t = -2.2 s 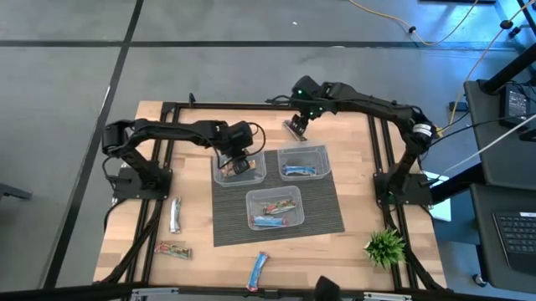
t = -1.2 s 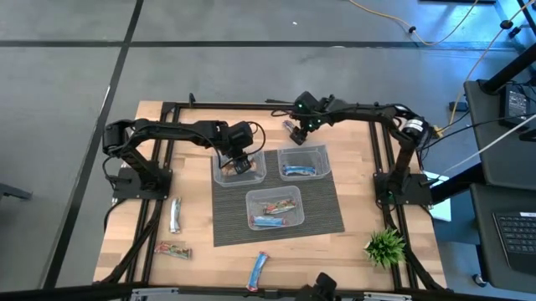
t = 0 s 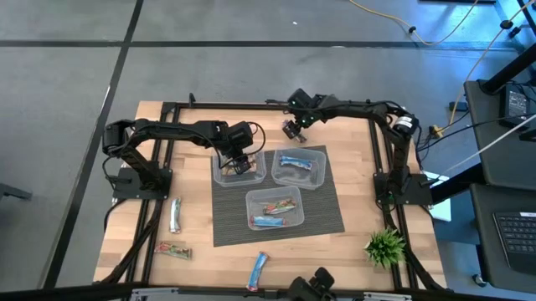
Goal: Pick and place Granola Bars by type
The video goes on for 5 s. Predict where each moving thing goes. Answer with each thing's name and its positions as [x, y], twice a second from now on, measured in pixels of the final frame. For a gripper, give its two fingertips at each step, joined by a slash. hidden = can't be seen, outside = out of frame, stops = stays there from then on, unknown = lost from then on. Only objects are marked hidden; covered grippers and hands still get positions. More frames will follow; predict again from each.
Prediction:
dark purple granola bar: [295, 131] [295, 131] [296, 131] [292, 125] [291, 138] [297, 159] [303, 167] [304, 168] [301, 171] stops
robot's left gripper: [243, 154]/[246, 161] [243, 156]/[247, 162] [226, 157]/[231, 163] [209, 168]/[215, 173] [189, 181]/[198, 183] [181, 196]/[189, 198] [174, 203]/[183, 204] [170, 207]/[179, 208] [172, 207]/[181, 207] [175, 208]/[188, 210] [175, 210]/[188, 212]
robot's right gripper: [291, 128]/[298, 122] [292, 134]/[298, 129] [295, 132]/[296, 131] [295, 125]/[295, 124] [290, 139]/[290, 136] [298, 159]/[299, 156] [309, 168]/[309, 166] [306, 168]/[307, 166] stops

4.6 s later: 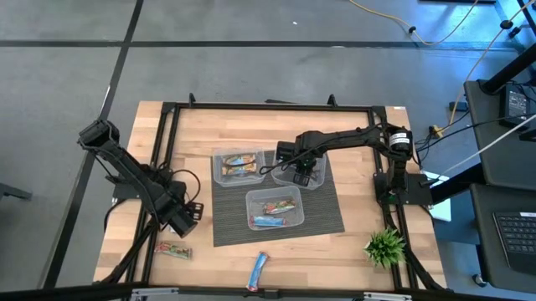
silver white granola bar: [175, 215] [175, 215] hidden hidden hidden hidden hidden [195, 200] [221, 166] [237, 157] [241, 161]
robot's left gripper: [175, 209]/[188, 211] [172, 210]/[186, 212] [170, 208]/[184, 210] [168, 209]/[185, 211] [169, 214]/[184, 216] [177, 213]/[184, 214] [182, 212]/[184, 212] [203, 204]/[205, 205] [227, 163]/[228, 164] [238, 154]/[239, 156] [238, 158]/[239, 160]
robot's right gripper: [305, 170]/[307, 164] [305, 170]/[307, 164] [304, 170]/[306, 164] [302, 169]/[304, 163] [302, 169]/[304, 163] [302, 169]/[304, 163] [296, 165]/[298, 159] [282, 170]/[283, 163] [281, 167]/[282, 160] [294, 167]/[296, 160] [294, 169]/[296, 162]

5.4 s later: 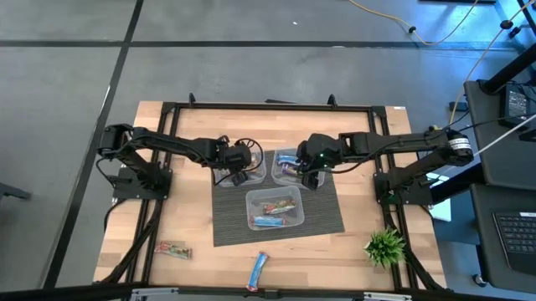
light blue granola bar: [257, 271] [257, 271] [257, 271] [257, 271] hidden [257, 271] [258, 271] [261, 271] [262, 271] [265, 255] [270, 235]
robot's left gripper: [239, 159]/[242, 163] [243, 165]/[247, 172] [252, 214]/[254, 221] [257, 243]/[262, 251] [263, 266]/[269, 272] [254, 265]/[261, 270] [253, 266]/[260, 270] [260, 270]/[266, 275] [263, 273]/[269, 278] [256, 273]/[258, 275] [258, 245]/[259, 247]

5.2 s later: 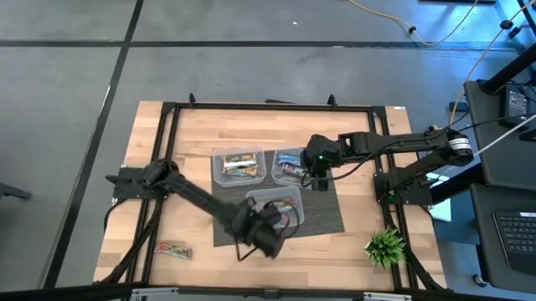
light blue granola bar: [271, 227] [275, 207] [276, 208] [274, 209] stops
robot's left gripper: [268, 225]/[268, 226] [273, 204]/[273, 205] [272, 205]/[273, 207] [257, 201]/[259, 208] [237, 197]/[240, 206] [206, 201]/[211, 212] [179, 229]/[184, 241] [176, 243]/[178, 254] [175, 244]/[175, 255] [180, 247]/[180, 253] [222, 232]/[222, 233]
robot's right gripper: [303, 172]/[303, 164] [320, 172]/[321, 165] [320, 172]/[321, 165] [319, 171]/[320, 164] [318, 171]/[319, 164] [314, 171]/[316, 164] [309, 170]/[310, 163] [304, 168]/[305, 161] stops

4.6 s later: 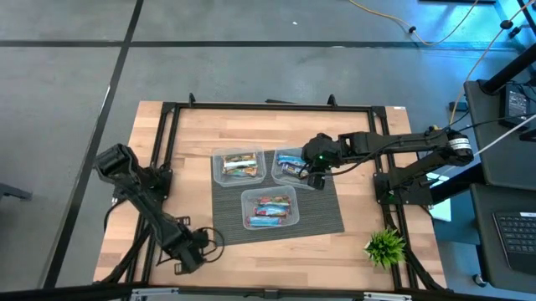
robot's left gripper: [185, 248]/[185, 252] [234, 221]/[235, 222] [276, 205]/[276, 206] [275, 211]/[275, 213] [274, 211]/[275, 214] [273, 212]/[274, 215] [266, 216]/[266, 219] [255, 222]/[256, 225] [230, 237]/[233, 239] [227, 238]/[230, 239] [219, 230]/[222, 231]
robot's right gripper: [304, 169]/[306, 162] [305, 169]/[306, 162] [310, 170]/[312, 163] [318, 175]/[321, 168] [320, 197]/[321, 191] [319, 194]/[320, 187] [318, 186]/[319, 179] [325, 190]/[326, 183] [319, 207]/[319, 200] [324, 214]/[324, 207] [325, 228]/[324, 221]

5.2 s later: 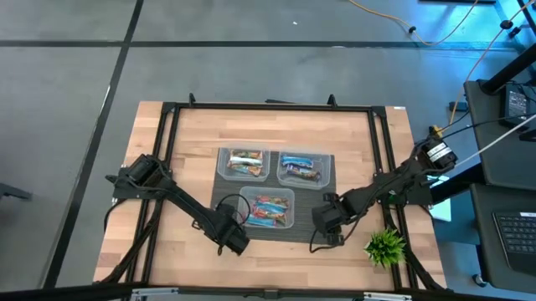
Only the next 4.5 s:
robot's left gripper: [218, 231]/[222, 232] [221, 226]/[224, 229] [237, 186]/[237, 191] [238, 183]/[237, 188] [209, 163]/[209, 167] [209, 166]/[208, 169] [212, 167]/[211, 170] stops
robot's right gripper: [325, 228]/[325, 221] [323, 222]/[323, 215] [318, 204]/[319, 197] [316, 195]/[317, 188] [327, 193]/[325, 185] [335, 192]/[332, 185] [343, 187]/[340, 180] [344, 185]/[341, 178] [340, 186]/[337, 178] [339, 187]/[337, 180]

